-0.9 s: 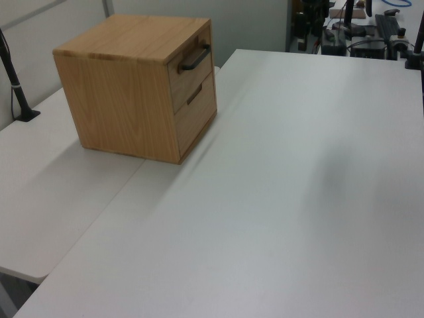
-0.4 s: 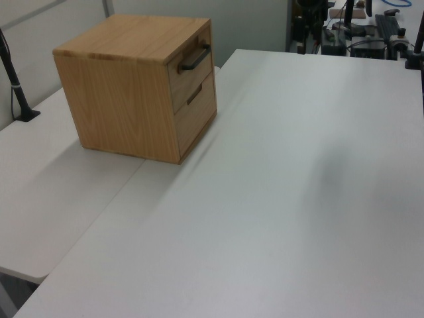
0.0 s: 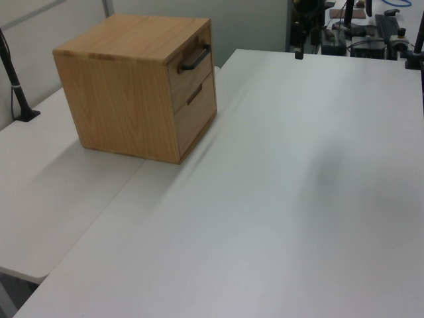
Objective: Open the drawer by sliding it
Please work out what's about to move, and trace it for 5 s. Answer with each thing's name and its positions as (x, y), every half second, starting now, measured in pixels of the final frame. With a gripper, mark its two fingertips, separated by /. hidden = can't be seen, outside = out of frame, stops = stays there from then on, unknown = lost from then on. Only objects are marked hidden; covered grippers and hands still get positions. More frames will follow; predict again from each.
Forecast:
wooden drawer with black handle: (156, 66) (156, 66) (156, 66) (156, 66) (156, 66) (158, 66) (178, 68) (208, 70) (227, 72) (234, 74) (234, 74)
gripper: (314, 45)/(300, 59) (278, 54)/(256, 53) (238, 58)/(216, 42) (210, 65)/(195, 48) (203, 60)/(198, 54) (204, 59)/(200, 55) (227, 61)/(223, 57) (263, 61)/(258, 58) (289, 62)/(284, 60) (311, 64)/(294, 60) (326, 41)/(310, 44)

